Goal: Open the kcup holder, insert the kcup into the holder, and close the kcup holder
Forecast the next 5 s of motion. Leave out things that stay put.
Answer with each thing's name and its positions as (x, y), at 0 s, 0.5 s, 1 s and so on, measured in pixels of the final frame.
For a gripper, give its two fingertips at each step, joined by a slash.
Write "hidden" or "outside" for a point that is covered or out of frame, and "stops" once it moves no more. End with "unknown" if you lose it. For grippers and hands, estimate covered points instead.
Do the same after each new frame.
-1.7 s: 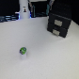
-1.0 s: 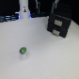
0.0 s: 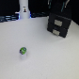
black k-cup holder drawer with silver handle: (60, 20) (60, 20) (60, 20) (60, 20) (60, 20) (60, 20) (60, 20) (60, 20) (60, 20) (59, 20) (59, 22)
robot gripper with teal fingertips: (50, 8)/(62, 12) (53, 10)/(64, 14) (55, 13)/(65, 17) (56, 19)/(66, 23) (56, 20)/(65, 24) (54, 19)/(64, 24) (53, 22)/(63, 27) (54, 23)/(62, 27) (54, 24)/(62, 27) (54, 24)/(62, 28) (53, 27)/(61, 31)

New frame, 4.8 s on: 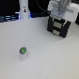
black k-cup holder drawer with silver handle: (59, 21) (59, 23) (58, 25) (58, 28) stops
robot gripper with teal fingertips: (54, 25)/(61, 29) (52, 29)/(60, 33) (51, 33)/(60, 37) (49, 37)/(59, 42) (47, 38)/(59, 46) (43, 38)/(55, 48) (38, 39)/(47, 52) (34, 40)/(39, 55) (30, 41)/(32, 56) (26, 44)/(26, 58) (23, 48)/(22, 61)

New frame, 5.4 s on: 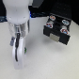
white k-cup with green lid: (23, 53) (23, 53) (23, 54) (26, 46) (32, 34) (42, 21) (51, 14) (57, 13) (60, 14) (61, 16) (60, 19)
robot gripper with teal fingertips: (23, 50)/(21, 63) (24, 50)/(22, 63) (23, 53)/(23, 58) (26, 44)/(26, 50) (31, 30)/(33, 37) (40, 17)/(44, 23) (49, 11)/(54, 16) (54, 10)/(61, 14) (57, 11)/(64, 15) (58, 13)/(65, 17) (57, 17)/(64, 20)

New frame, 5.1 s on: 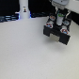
white k-cup with green lid: (60, 20) (59, 20) (59, 20) (60, 19) (60, 20) (59, 21) (58, 22) (58, 24) (57, 26) stops
robot gripper with teal fingertips: (57, 18)/(63, 21) (56, 17)/(63, 21) (56, 18)/(63, 21) (57, 17)/(64, 21) (57, 17)/(63, 21) (56, 19)/(62, 23) (55, 21)/(62, 24) (55, 22)/(62, 26) (54, 20)/(66, 25) (54, 17)/(68, 20) (51, 20)/(66, 24)

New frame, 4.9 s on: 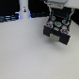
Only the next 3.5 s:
black k-cup holder drawer with silver handle: (57, 29) (57, 29) (57, 29) (57, 29) (58, 28) (58, 26) (59, 24) (59, 22)
robot gripper with teal fingertips: (52, 19)/(66, 22) (50, 25)/(65, 29) (51, 35)/(66, 41) (51, 41)/(65, 46) (51, 42)/(64, 43) (54, 39)/(65, 39) (56, 34)/(66, 33) (57, 31)/(66, 30)

